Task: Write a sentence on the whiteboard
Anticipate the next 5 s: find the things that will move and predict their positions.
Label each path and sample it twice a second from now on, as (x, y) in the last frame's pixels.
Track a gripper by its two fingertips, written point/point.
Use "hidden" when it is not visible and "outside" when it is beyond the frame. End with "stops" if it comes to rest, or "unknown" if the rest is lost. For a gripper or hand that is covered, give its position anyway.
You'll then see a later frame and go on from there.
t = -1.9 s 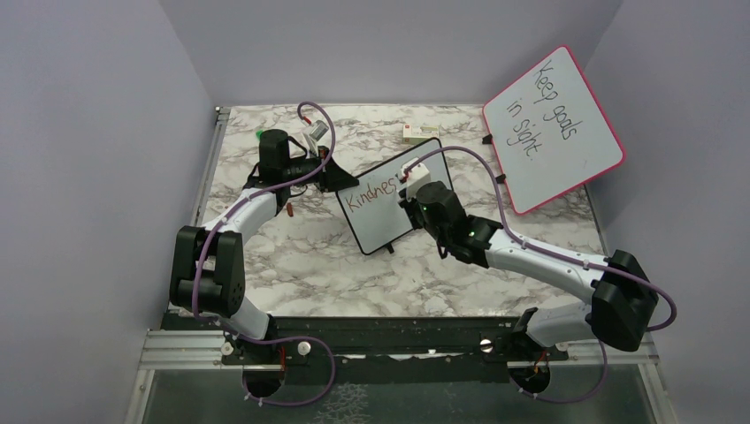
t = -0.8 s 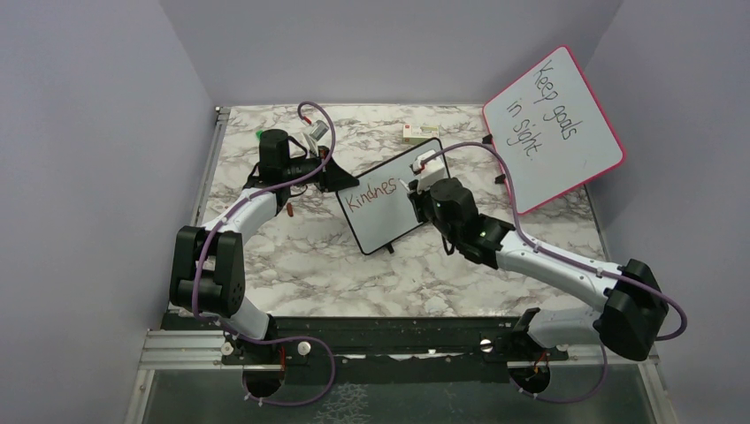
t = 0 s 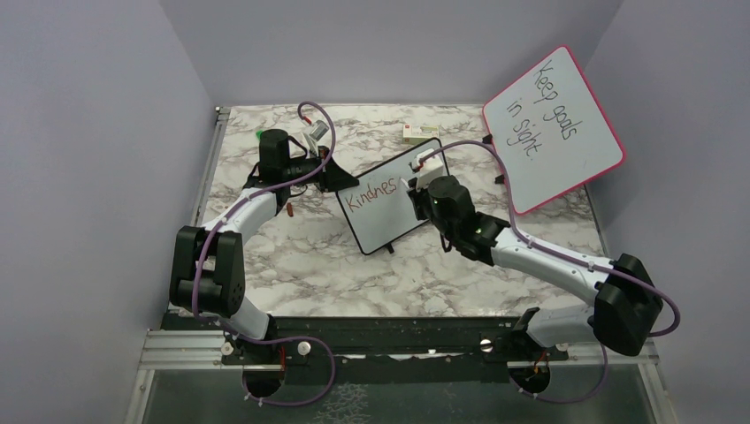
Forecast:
white marker pen: (414, 192) (412, 190) (410, 190) (409, 191) (409, 193) (412, 193) (413, 195) (413, 197) (416, 197) (426, 195) (430, 196)
robot's right gripper: (411, 191)/(414, 189) (409, 189)/(412, 188) (406, 190)/(410, 188) (405, 192)/(408, 190) (407, 195)/(410, 193) (412, 193)/(415, 191) (414, 197)/(417, 196) (409, 200)/(413, 198) (412, 195)/(415, 194) (425, 194)/(428, 193) (428, 193)/(431, 192)

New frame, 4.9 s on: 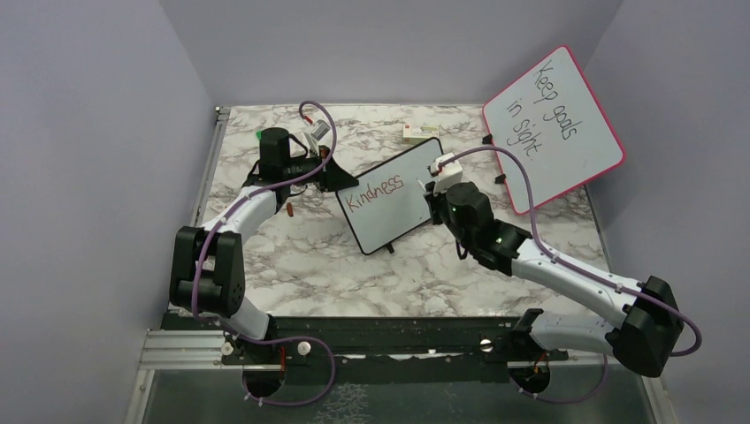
white marker pen: (430, 196) (430, 196) (429, 198) (415, 214) (401, 228) (390, 229) (379, 231) (375, 233) stops
robot's right gripper: (427, 193)/(431, 192) (428, 194)/(431, 192) (427, 198)/(430, 196) (415, 212)/(419, 210) (395, 231)/(398, 229) (375, 229)/(378, 226) (370, 230)/(373, 228) (372, 234)/(375, 232) (370, 235)/(372, 232) (370, 236)/(373, 233) (373, 240)/(375, 238)

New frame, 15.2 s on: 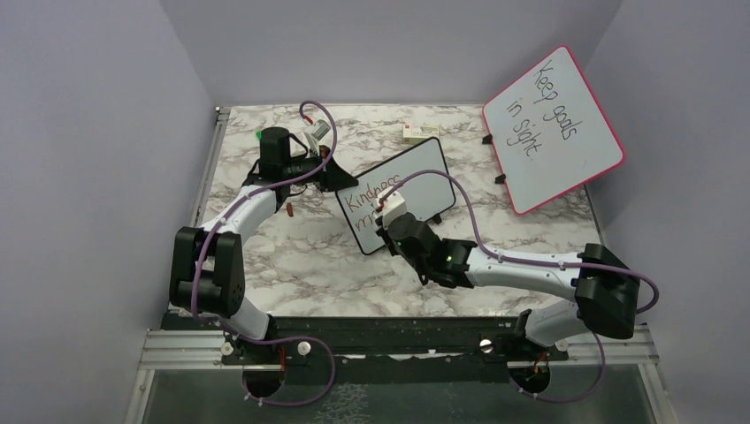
white marker pen: (382, 228) (382, 231) (383, 233) (383, 233) (386, 229) (387, 227) (387, 226) (387, 227) (388, 229) (393, 228) (397, 226)

